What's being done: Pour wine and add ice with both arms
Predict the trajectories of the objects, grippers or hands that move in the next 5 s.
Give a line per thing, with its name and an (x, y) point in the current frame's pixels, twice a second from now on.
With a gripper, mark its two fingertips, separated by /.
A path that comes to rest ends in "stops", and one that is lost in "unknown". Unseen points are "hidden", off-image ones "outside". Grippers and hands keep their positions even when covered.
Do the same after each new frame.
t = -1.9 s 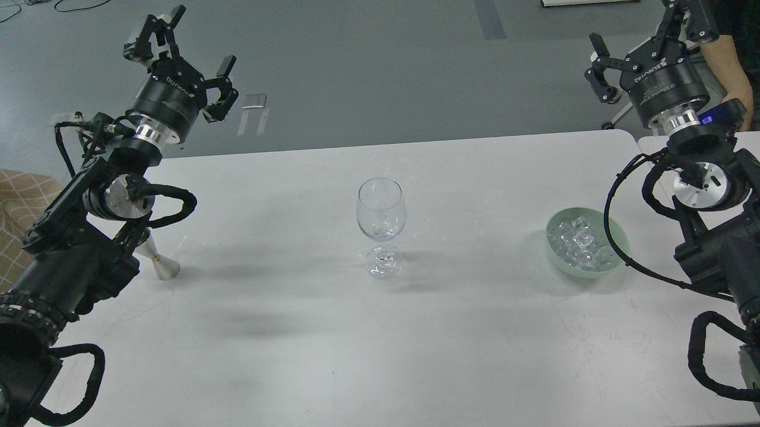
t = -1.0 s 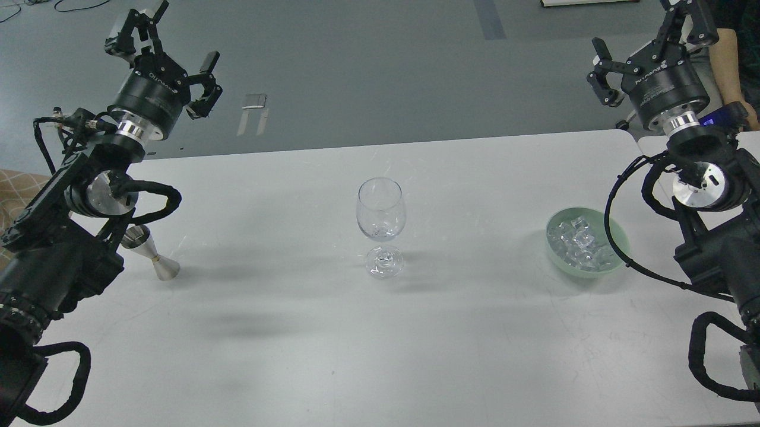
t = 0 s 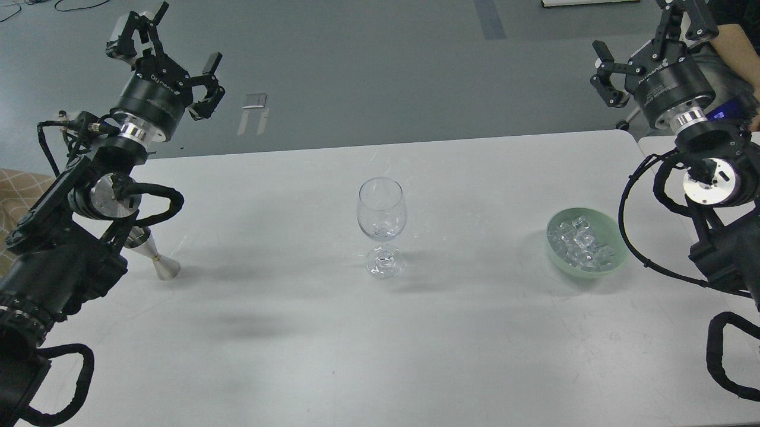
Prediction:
robot's left gripper: (162, 4)/(214, 51) (170, 5)/(221, 51) (163, 18)/(217, 64) (68, 78)/(138, 117) (16, 206)/(91, 232) (34, 276)/(105, 292) (66, 272)/(132, 282) (103, 278)/(163, 284) (124, 267)/(179, 274) (126, 247)/(180, 254) (135, 240)/(182, 247)
robot's right gripper: outside/(600, 42) outside/(598, 45) outside/(593, 47) outside/(588, 48) (633, 1)/(582, 50) (629, 4)/(578, 53) (624, 10)/(574, 59) (624, 13)/(575, 62) (623, 17)/(575, 65) stops

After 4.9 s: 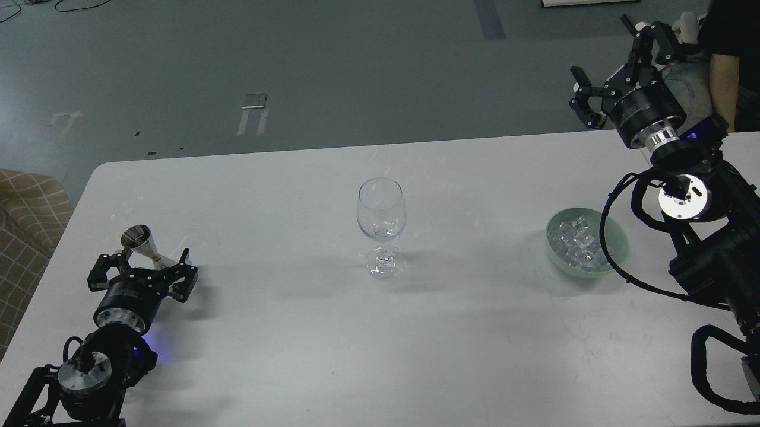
steel jigger: (151, 251) (151, 251) (151, 251) (152, 251) (155, 249) (156, 248) (156, 247) (156, 247) (157, 246) (159, 241) (158, 234)
robot's left gripper: (132, 244)/(182, 250) (134, 235)/(180, 243) (128, 236)/(175, 243) (138, 232)/(177, 239) (145, 229)/(180, 235) (147, 232)/(178, 237) (149, 230)/(172, 234) (151, 230)/(176, 235) (155, 232)/(172, 235) (158, 229)/(170, 231) (160, 225)/(163, 226)

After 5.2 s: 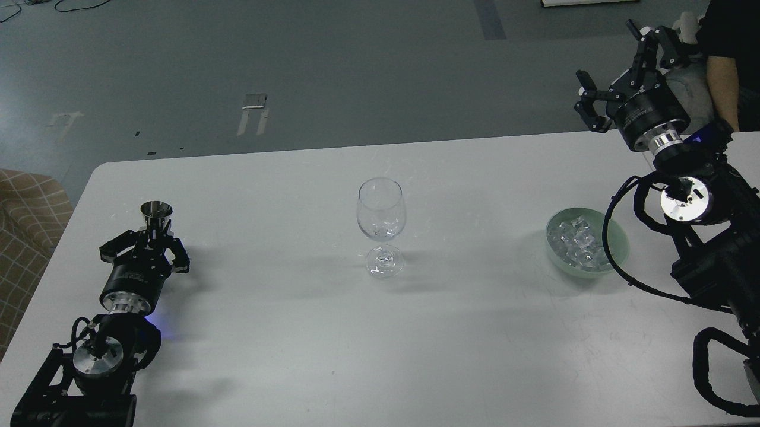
steel jigger: (157, 230) (152, 216) (162, 197) (189, 175) (216, 175) (243, 174) (260, 179) (276, 184) (284, 182) (303, 174) (325, 170)
robot's left gripper: (159, 219)/(159, 219) (153, 206)/(153, 206) (168, 185)/(168, 185) (197, 159)/(197, 159) (214, 152)/(214, 152) (250, 158)/(250, 158) (267, 163)/(267, 163) (287, 171)/(287, 171) (294, 171)/(294, 171) (313, 163)/(313, 163) (335, 157)/(335, 157)

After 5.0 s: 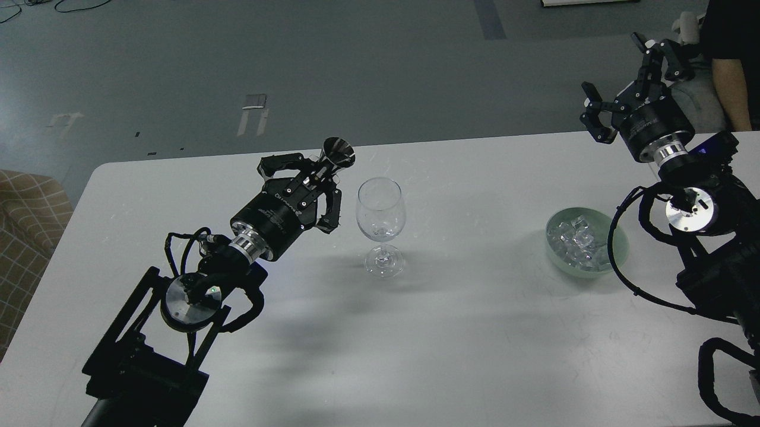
steel jigger: (324, 170) (331, 174) (331, 168) (330, 167) (344, 171) (348, 170) (338, 167) (332, 163) (329, 157) stops
robot's left gripper: (334, 157)/(334, 157) (342, 162)/(342, 162) (341, 155)/(341, 155) (339, 155)/(339, 155) (351, 158)/(351, 158) (354, 156)/(354, 156) (340, 153)/(340, 153) (340, 149)/(340, 149) (334, 140)/(334, 140) (332, 133)/(332, 133) (337, 133)/(337, 133)

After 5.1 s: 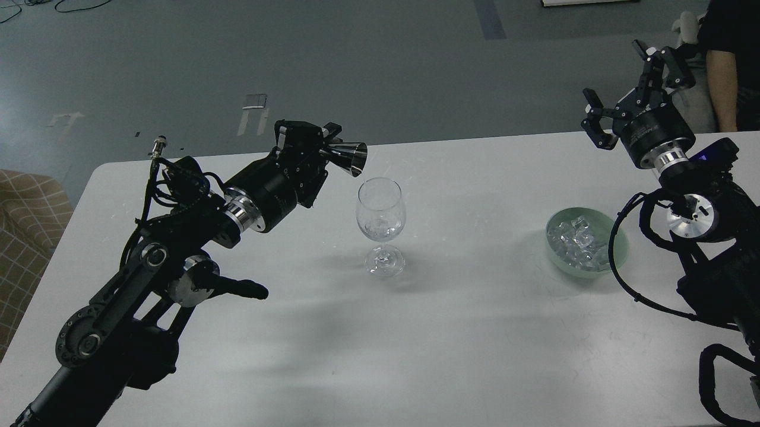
steel jigger: (331, 152) (316, 140) (295, 125) (247, 109) (222, 149) (196, 188) (185, 213) (188, 223) (188, 221) (180, 227) (176, 228)
robot's left gripper: (337, 132)/(337, 132) (341, 130)/(341, 130) (324, 115)/(324, 115) (238, 96)/(238, 96) (210, 140)/(210, 140) (194, 174)/(194, 174) (189, 206)/(189, 206) (193, 211)/(193, 211) (195, 210)/(195, 210) (183, 219)/(183, 219) (180, 219)/(180, 219)
robot's right gripper: (637, 45)/(589, 90) (637, 45)/(589, 90) (636, 47)/(589, 92) (632, 52)/(586, 96) (628, 54)/(583, 98) (628, 55)/(583, 99) stops

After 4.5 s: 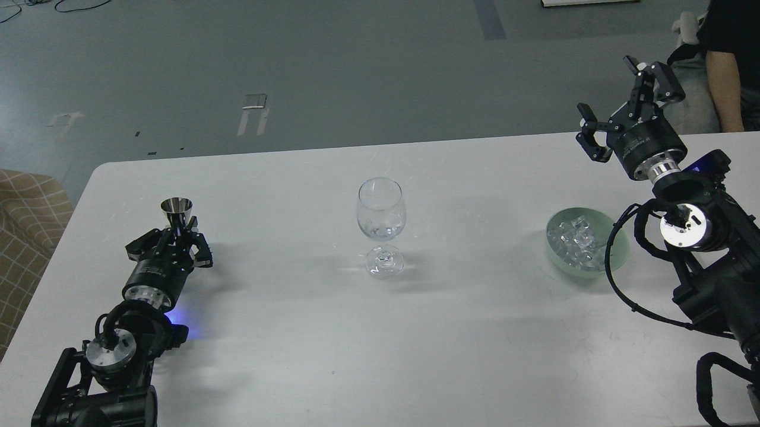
steel jigger: (180, 227) (176, 228) (171, 229) (170, 230) (170, 234) (169, 236) stops
robot's left gripper: (184, 219)/(184, 219) (180, 219)/(180, 219) (174, 220)/(174, 220) (173, 221)/(175, 221) (165, 221)/(181, 222) (155, 222)/(191, 225) (149, 224)/(197, 229) (147, 227)/(197, 233) (137, 234)/(188, 240) (124, 238)/(176, 245) (116, 249)/(170, 257)

